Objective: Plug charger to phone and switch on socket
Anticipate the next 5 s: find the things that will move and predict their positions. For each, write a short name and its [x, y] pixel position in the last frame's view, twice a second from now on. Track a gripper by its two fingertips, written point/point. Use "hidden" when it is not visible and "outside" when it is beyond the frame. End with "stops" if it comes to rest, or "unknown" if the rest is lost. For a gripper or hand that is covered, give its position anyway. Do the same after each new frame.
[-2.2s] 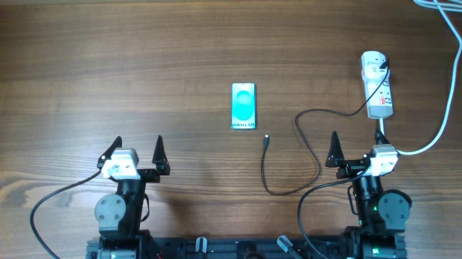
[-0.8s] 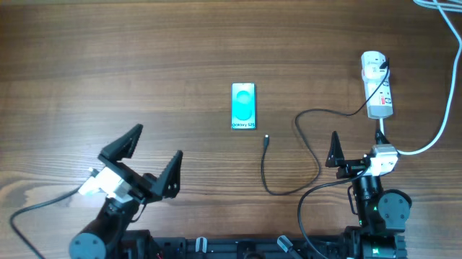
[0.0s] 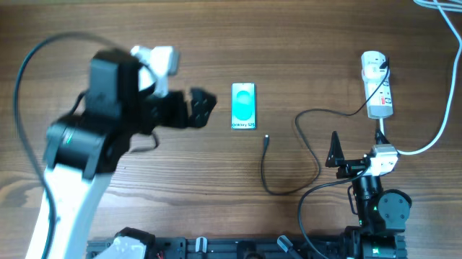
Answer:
blue-screen smartphone: [243, 106] [243, 106] [243, 106] [243, 106] [243, 106] [243, 106] [243, 106] [242, 108] [240, 110] [240, 119] [238, 120]
robot's left gripper: [176, 96]/[214, 100] [198, 110]/[238, 107] [218, 87]/[255, 81] [230, 101]/[263, 98] [228, 104]/[260, 104] [225, 104]/[256, 105] [227, 103]/[258, 104] [231, 104]/[255, 105] [230, 107]/[253, 107] [230, 116]/[252, 116] [224, 120]/[256, 120]

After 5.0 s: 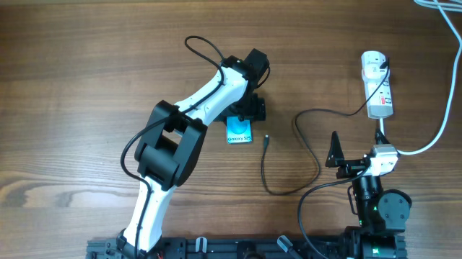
blue-screen smartphone: [238, 120] [238, 120] [238, 120] [238, 116] [239, 103] [231, 82] [226, 70] stops
robot's left gripper: [224, 120]/[256, 120] [225, 122]/[252, 120] [229, 122]/[249, 121] [231, 120]/[251, 116] [243, 107]/[255, 90] [233, 86]/[237, 65] [224, 77]/[225, 54] stops

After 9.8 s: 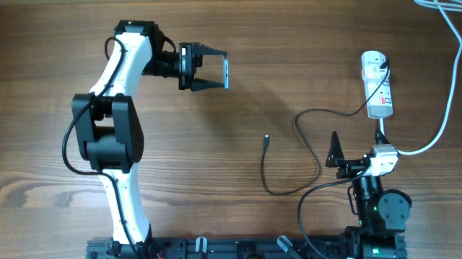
robot's right gripper: [335, 132]/[376, 130] [335, 132]/[376, 130] [335, 132]/[376, 130] [335, 132]/[376, 130] [335, 132]/[376, 130] [333, 131]/[332, 137] [327, 108]/[352, 116] [257, 105]/[301, 96] [221, 74]/[263, 70] [208, 76]/[240, 71] [217, 73]/[236, 70]

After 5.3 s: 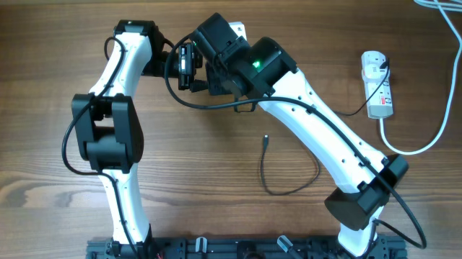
robot's left gripper: [224, 80]/[225, 54] [224, 80]/[225, 54] [224, 80]/[225, 54] [223, 81]/[224, 53] [224, 84]/[224, 44] [224, 83]/[224, 44] [224, 83]/[227, 51] [232, 76]/[233, 53] [232, 77]/[233, 55] [232, 73]/[233, 58] [232, 71]/[233, 61]
robot's right gripper: [219, 76]/[239, 73] [219, 75]/[230, 73] [221, 74]/[229, 73] [225, 74]/[227, 74] [244, 67]/[246, 67] [246, 67]/[246, 68] [236, 69]/[236, 71] [241, 65]/[241, 67] [235, 66]/[236, 67] [235, 65]/[235, 66] [230, 68]/[230, 69]

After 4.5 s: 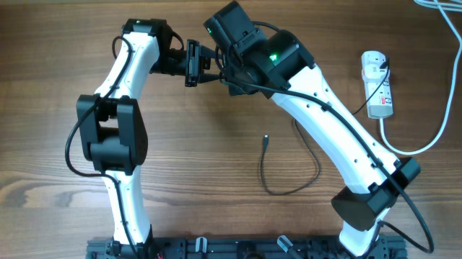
blue-screen smartphone: hidden hidden hidden [230, 71] [213, 64] [181, 74] [167, 83] stops
robot's left gripper: [232, 73]/[233, 58] [232, 71]/[233, 61] [232, 67]/[232, 64] [232, 69]/[232, 69] [230, 67]/[230, 67] [170, 77]/[171, 77] [167, 81]/[167, 81] stops
robot's right gripper: [235, 65]/[235, 66] [230, 68]/[230, 69] [231, 66]/[231, 67] [233, 30]/[256, 69] [308, 73]/[350, 90] [251, 128]/[283, 134] [260, 142]/[275, 145] [263, 149]/[275, 151] [264, 148]/[271, 150] stops

